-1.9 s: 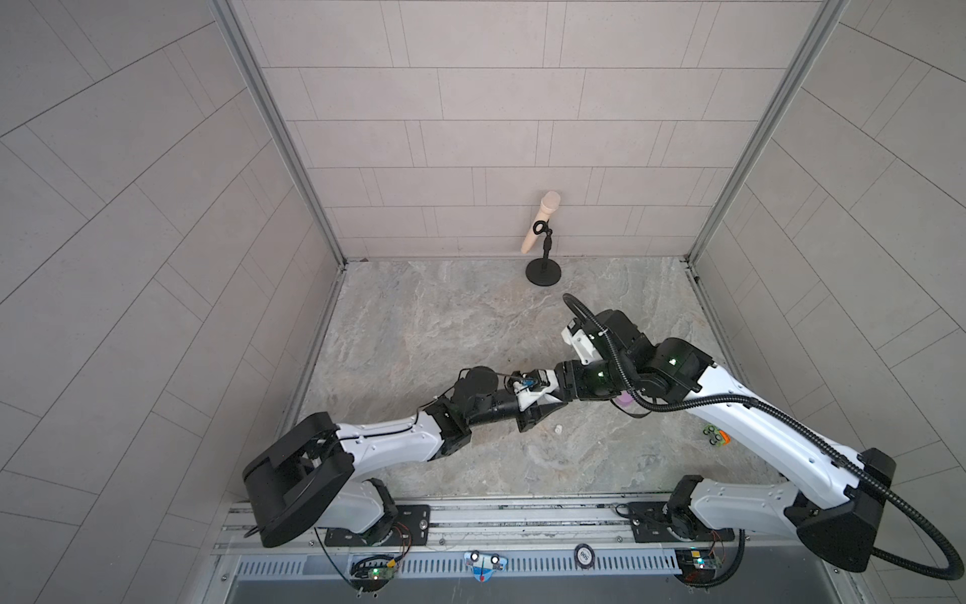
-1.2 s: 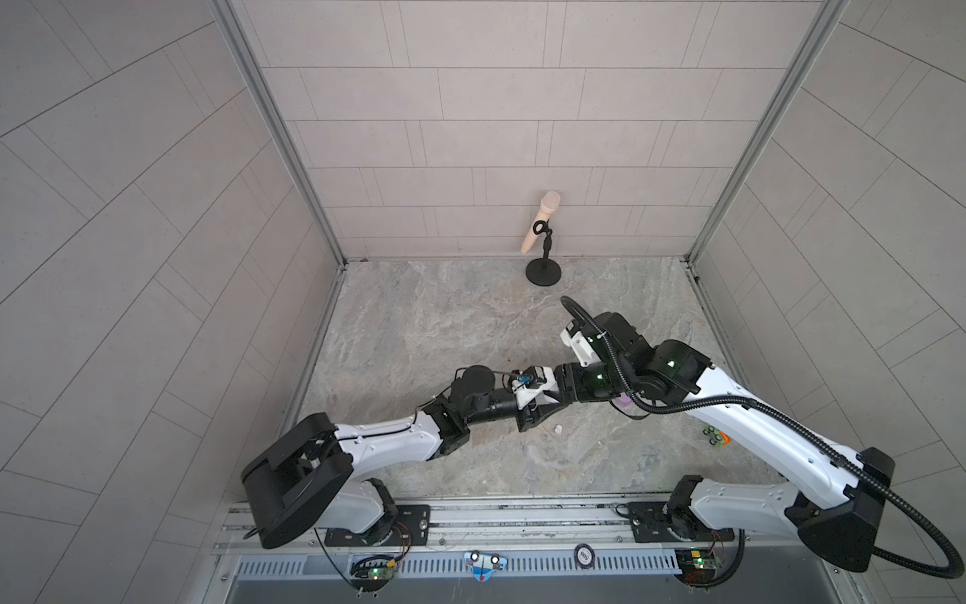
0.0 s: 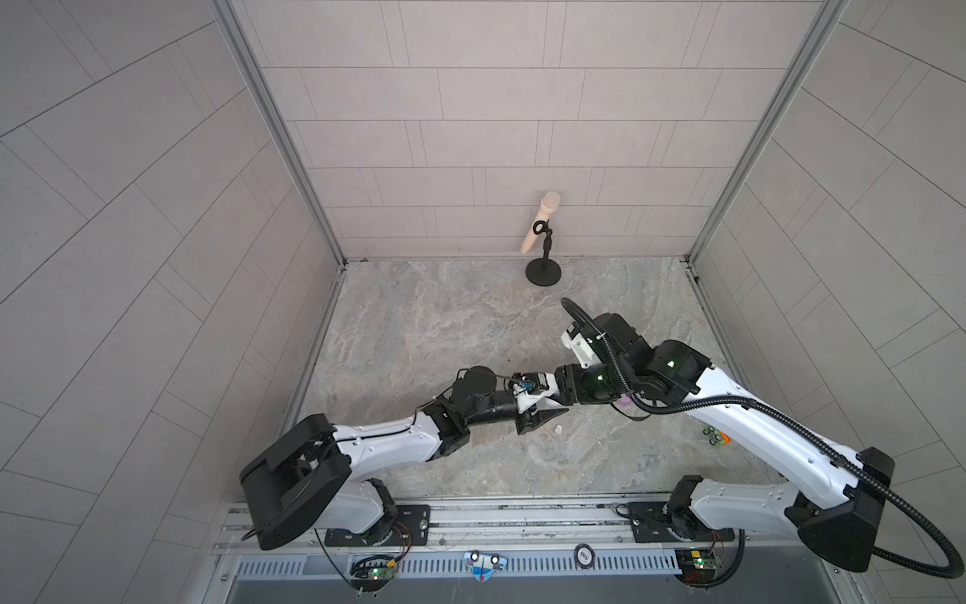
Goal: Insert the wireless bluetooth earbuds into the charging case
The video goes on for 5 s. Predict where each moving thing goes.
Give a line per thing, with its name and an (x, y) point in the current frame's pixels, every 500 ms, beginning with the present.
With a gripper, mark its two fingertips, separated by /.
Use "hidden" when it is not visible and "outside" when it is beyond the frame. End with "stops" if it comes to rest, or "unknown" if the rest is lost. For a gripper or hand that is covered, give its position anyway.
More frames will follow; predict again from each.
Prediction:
right gripper: (548, 397)/(543, 382) (548, 397)/(543, 382) (550, 397)/(545, 381) (559, 393)/(557, 379) (565, 394)/(572, 390) (560, 404)/(568, 399) (556, 410)/(564, 404) (555, 407)/(564, 401) stops

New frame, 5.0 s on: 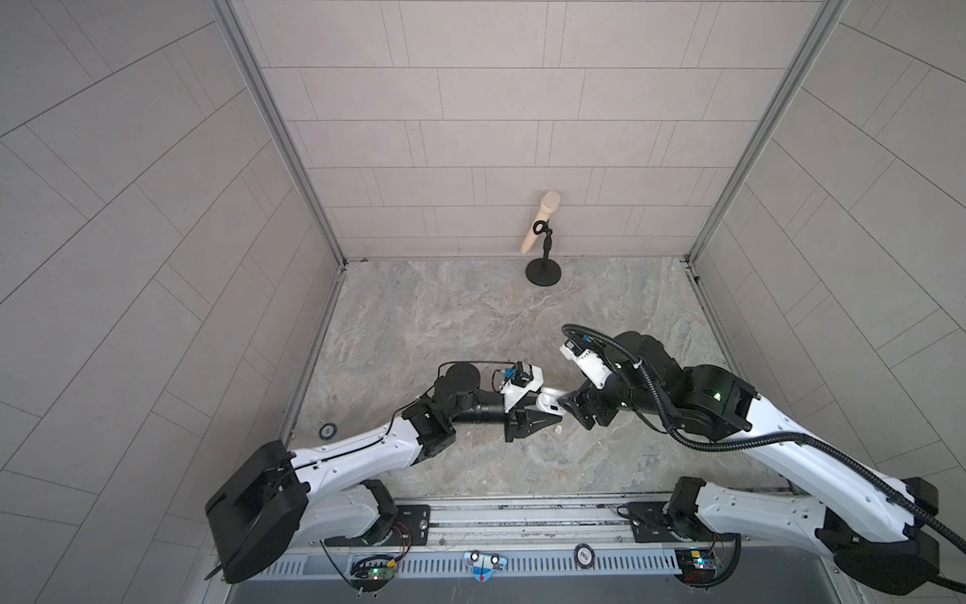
white charging case: (551, 402) (551, 399) (547, 395) (533, 382) (516, 373) (505, 374) (501, 374) stops
left gripper: (563, 418)/(554, 405) (563, 418)/(554, 405) (559, 414)/(550, 401) (544, 401)/(535, 390) (528, 391)/(519, 381) (520, 391)/(510, 382) (516, 391)/(506, 382) stops
right gripper: (557, 400)/(566, 396) (555, 388)/(563, 385) (554, 389)/(562, 386) (556, 393)/(564, 390) (558, 411)/(565, 406) (546, 426)/(553, 418) (532, 426)/(540, 418) (531, 427)/(539, 420) (533, 430)/(541, 423) (530, 427)/(538, 421) (530, 422)/(539, 418)

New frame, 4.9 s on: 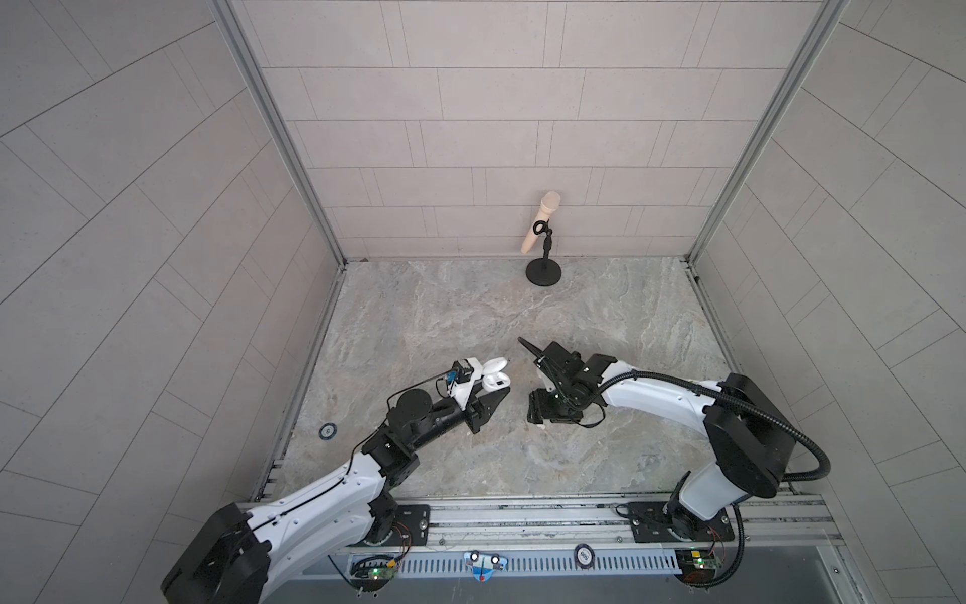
white charging case: (495, 374) (491, 376) (489, 377) (487, 377) (486, 377) (498, 375) (514, 371) (534, 364) (551, 370) stops
first white earbud: (543, 424) hidden hidden hidden hidden hidden hidden (566, 377) (561, 376) stops
left gripper: (510, 390)/(500, 381) (507, 390)/(497, 382) (504, 390)/(494, 382) (503, 390)/(492, 382) (503, 390)/(492, 382) (514, 388)/(503, 380) (528, 387)/(518, 378) (547, 382)/(537, 371) (562, 390)/(553, 379) stops
right gripper: (530, 421)/(539, 417) (533, 427)/(542, 423) (534, 426)/(542, 423) (533, 426)/(540, 424) (534, 426)/(538, 424) (542, 406)/(545, 404) (552, 381)/(554, 378) (562, 373)/(562, 370) stops

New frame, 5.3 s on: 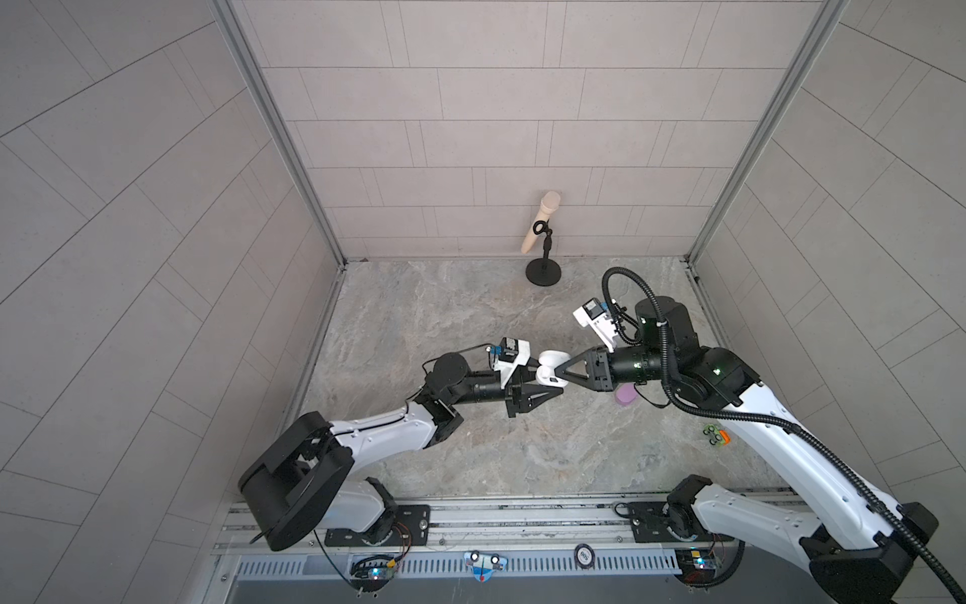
white charging case: (552, 368) (552, 365) (552, 364) (552, 364) (547, 367) (509, 345) (467, 314) (445, 288) (436, 272) stops
left gripper: (565, 390)/(555, 377) (565, 387)/(555, 374) (565, 385)/(555, 373) (565, 385)/(555, 373) (559, 388)/(550, 376) (523, 361)/(513, 352) (483, 327)/(473, 320) (462, 299)/(451, 294) (453, 283)/(442, 278) stops
right gripper: (554, 373)/(554, 370) (551, 373)/(551, 370) (552, 371)/(552, 367) (546, 374)/(549, 368) (550, 372)/(553, 366) (533, 401)/(539, 396) (505, 425)/(513, 421) (463, 421)/(473, 423) (434, 413)/(446, 420) (430, 406)/(443, 415) (462, 393)/(471, 400)

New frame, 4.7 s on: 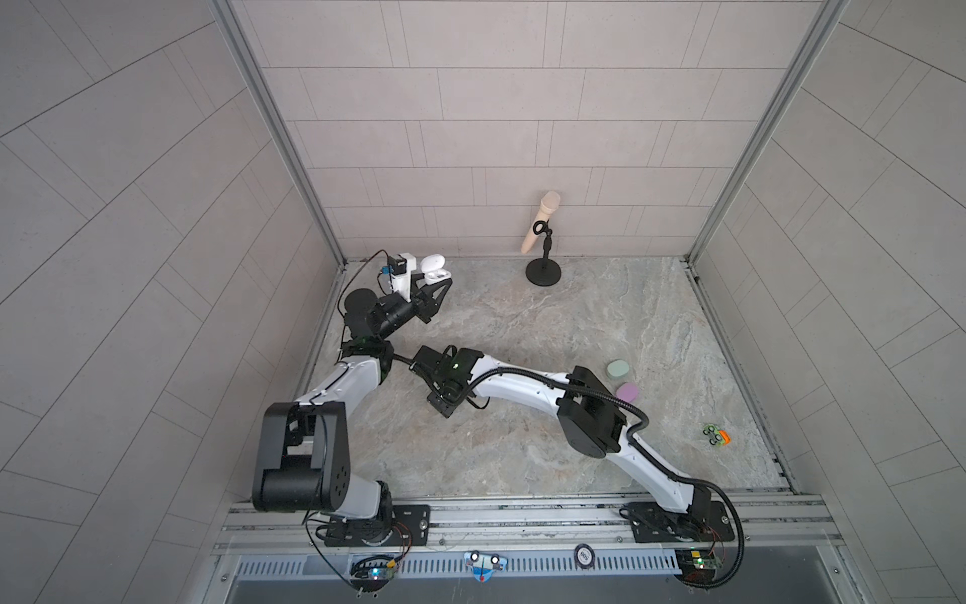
white charging case: (435, 269) (441, 270) (449, 279) (448, 278) (451, 281) (457, 287) (460, 300) (463, 313) (462, 314) (464, 315) (470, 318)
left gripper: (451, 279)/(441, 275) (457, 281)/(447, 276) (465, 291)/(455, 285) (464, 291)/(453, 284) (467, 293)/(457, 287) (472, 299)/(462, 293) (475, 312)/(465, 306) (478, 325)/(468, 319) (478, 326)/(468, 320) (480, 327)/(469, 321) (485, 331)/(475, 324)
right gripper: (432, 403)/(444, 412) (481, 387)/(489, 391) (481, 384)/(489, 392) (476, 380)/(484, 387) (489, 379)/(496, 385) (504, 373)/(510, 379) (503, 367)/(511, 371) (503, 361)/(512, 362) (501, 365)/(509, 367) (505, 368)/(510, 370) (518, 368)/(522, 370)

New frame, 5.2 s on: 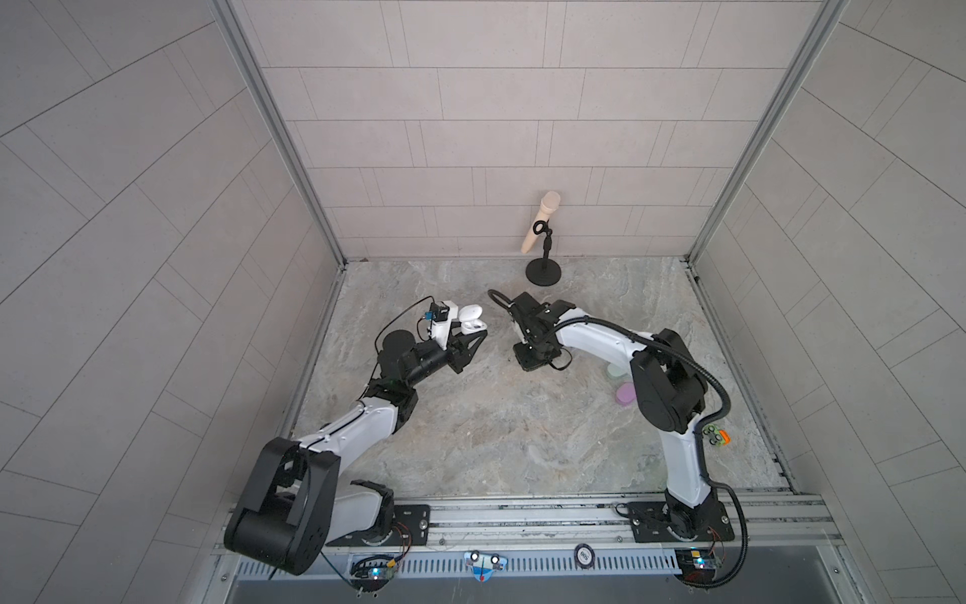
white charging case: (472, 319) (499, 334) (531, 346) (545, 349) (546, 348) (545, 347) (545, 348) (544, 348) (544, 349) (547, 355) (548, 358)
left gripper: (488, 332)/(477, 325) (513, 348)/(503, 340) (543, 362)/(534, 352) (557, 366)/(548, 355) (558, 365)/(549, 354) (557, 364)/(548, 353) (557, 365)/(548, 354) (557, 365)/(547, 354) (558, 366)/(547, 355) (559, 370)/(550, 360) (560, 373)/(551, 362)
right gripper: (524, 368)/(527, 370) (544, 352)/(546, 351) (547, 344)/(548, 341) (542, 344)/(542, 341) (536, 346)/(536, 343) (533, 347)/(533, 343) (535, 349)/(536, 344) (539, 352)/(542, 345) (545, 351)/(548, 345) (545, 344)/(548, 339) (545, 340)/(548, 335)

